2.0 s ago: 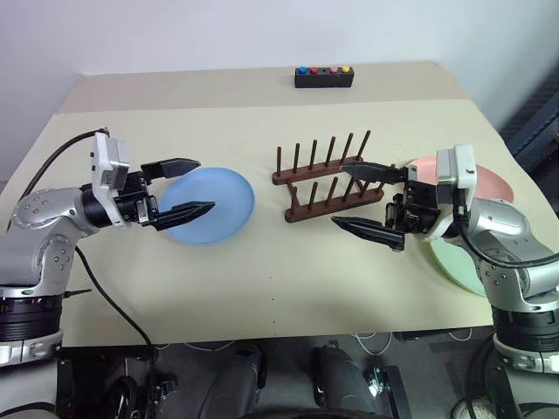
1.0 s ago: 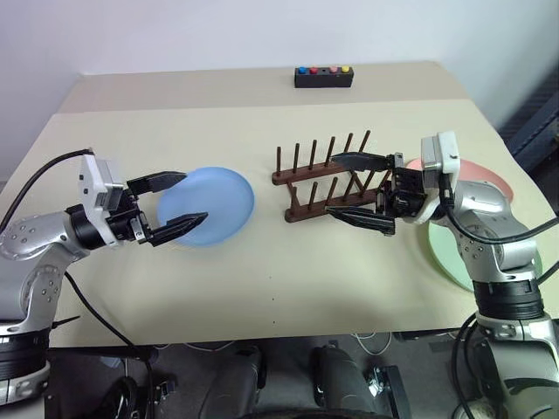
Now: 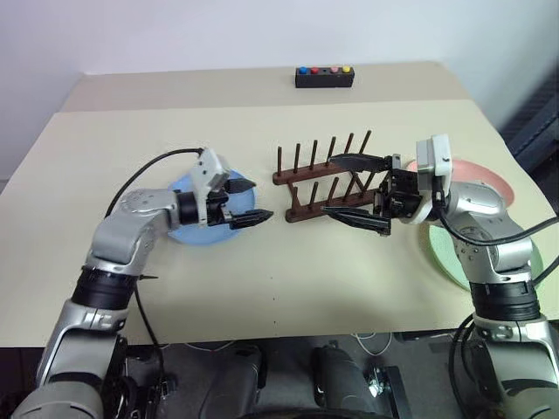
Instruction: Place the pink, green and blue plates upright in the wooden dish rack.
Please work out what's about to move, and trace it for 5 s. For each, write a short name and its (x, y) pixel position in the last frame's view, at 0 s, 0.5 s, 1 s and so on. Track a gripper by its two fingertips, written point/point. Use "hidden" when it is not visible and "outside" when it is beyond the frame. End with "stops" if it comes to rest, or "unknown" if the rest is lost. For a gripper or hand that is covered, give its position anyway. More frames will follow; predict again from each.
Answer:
wooden dish rack: (328, 180) (328, 180) (329, 178) (335, 175) (344, 203) (344, 203) (344, 203) (339, 183) (335, 163) (329, 152) (322, 150)
pink plate: (461, 184) (461, 184) (461, 184) (461, 184) (461, 184) (461, 184) (461, 184) (457, 183) (453, 181) (452, 181) (445, 178)
green plate: (486, 256) (486, 256) (486, 256) (486, 256) (486, 256) (486, 256) (486, 256) (483, 252) (480, 248) (479, 247) (473, 244)
blue plate: (207, 206) (207, 206) (207, 206) (207, 206) (207, 206) (207, 206) (207, 206) (202, 206) (196, 206) (194, 206) (188, 208)
left gripper: (256, 184)/(273, 213) (282, 199)/(296, 224) (294, 207)/(305, 223) (299, 213)/(304, 219) (297, 230)/(303, 240) (287, 195)/(299, 228) (296, 232)/(298, 237) (295, 209)/(297, 213) (295, 185)/(296, 189) (292, 168)/(293, 172) (286, 163)/(287, 167)
right gripper: (328, 159)/(321, 209) (346, 161)/(334, 211) (353, 162)/(338, 209) (373, 150)/(355, 199) (394, 158)/(378, 208) (391, 163)/(376, 211) (373, 244)/(372, 247) (364, 219)/(363, 222) (355, 194)/(353, 198) (342, 180)/(341, 183) (307, 189)/(306, 191)

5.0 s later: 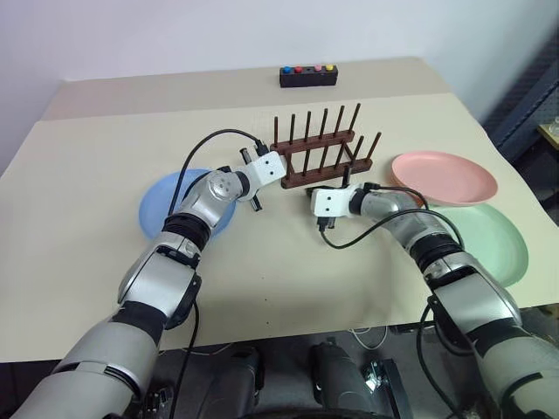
pink plate: (445, 178) (439, 176) (439, 176) (448, 180) (452, 182) (451, 181) (428, 125) (415, 51) (397, 74) (388, 94) (379, 114)
left gripper: (286, 163)/(287, 167) (263, 127)/(265, 129) (270, 140)/(272, 143) (254, 172)/(263, 189) (249, 181)/(259, 214) (252, 182)/(259, 221) (251, 175)/(260, 212) (249, 163)/(260, 202) (250, 165)/(261, 204) (250, 168)/(261, 206) (249, 171)/(261, 209)
right gripper: (307, 189)/(306, 191) (293, 175)/(291, 177) (283, 175)/(281, 177) (367, 161)/(358, 185) (427, 161)/(409, 190) (436, 200)/(429, 211) (421, 128)/(418, 131) (440, 21)/(437, 23) (424, 38)/(419, 39) (417, 48)/(411, 49) (411, 58)/(403, 58)

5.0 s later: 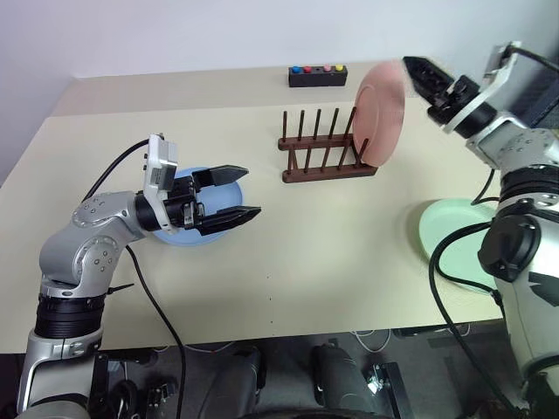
green plate: (474, 245) (477, 247) (480, 249) (479, 246) (478, 188) (500, 27) (434, 55) (367, 83) (344, 107) (342, 115) (337, 118)
left gripper: (249, 171)/(261, 209) (261, 187)/(270, 228) (276, 208)/(280, 253) (285, 215)/(288, 263) (284, 210)/(288, 258) (282, 203)/(287, 250) (274, 203)/(283, 250) (267, 203)/(279, 249) (266, 202)/(278, 249) (266, 202)/(278, 248) (262, 199)/(277, 237)
right gripper: (411, 58)/(403, 58) (442, 115)/(431, 128) (451, 215)/(435, 243) (452, 254)/(437, 276) (463, 204)/(457, 209) (495, 30)/(490, 32) (437, 53)/(431, 55) (378, 76)/(373, 78) (352, 100)/(345, 102) (358, 92)/(341, 101) (381, 75)/(356, 89)

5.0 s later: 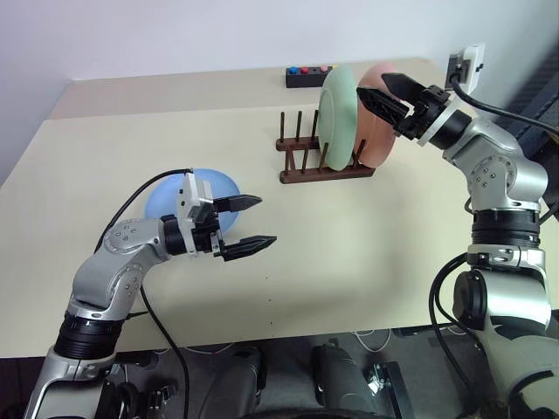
blue plate: (195, 207) (195, 207) (195, 207) (195, 207) (203, 174) (213, 135) (236, 101) (255, 84) (280, 44) (300, 13) (299, 52)
left gripper: (262, 199)/(277, 237) (189, 153)/(218, 172) (150, 201)/(155, 198) (157, 204)/(174, 201) (169, 183)/(171, 181) (177, 158)/(176, 155) (193, 132)/(192, 129) (203, 121)/(211, 115) (197, 108)/(222, 97) (191, 117)/(215, 124) (189, 148)/(211, 179)
right gripper: (381, 75)/(356, 89) (349, 119)/(342, 166) (333, 131)/(326, 175) (332, 136)/(322, 176) (305, 153)/(295, 165) (270, 175)/(261, 151) (254, 181)/(245, 145) (255, 158)/(249, 143) (254, 86)/(250, 85) (275, 1)/(270, 5) (310, 21)/(304, 21)

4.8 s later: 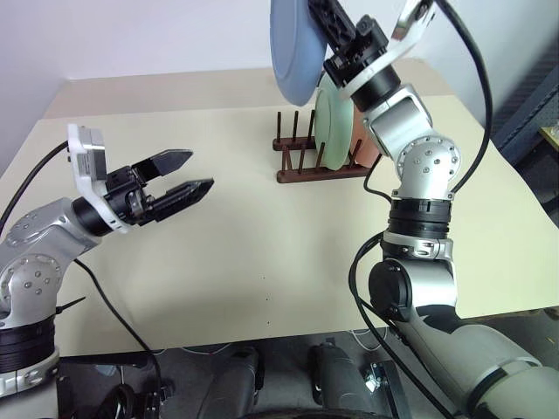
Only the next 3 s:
blue plate: (299, 33) (299, 80) (297, 107) (294, 119) (296, 120) (297, 120) (301, 120)
left gripper: (193, 152)/(214, 181) (182, 142)/(207, 175) (178, 138)/(205, 173) (181, 141)/(207, 175) (185, 136)/(211, 170) (186, 169)/(207, 205) (188, 191)/(206, 230)
right gripper: (313, 0)/(307, 0) (305, 52)/(300, 52) (298, 80)/(293, 81) (300, 94)/(275, 89) (315, 52)/(284, 51) (333, 125)/(320, 158) (343, 175)/(341, 230)

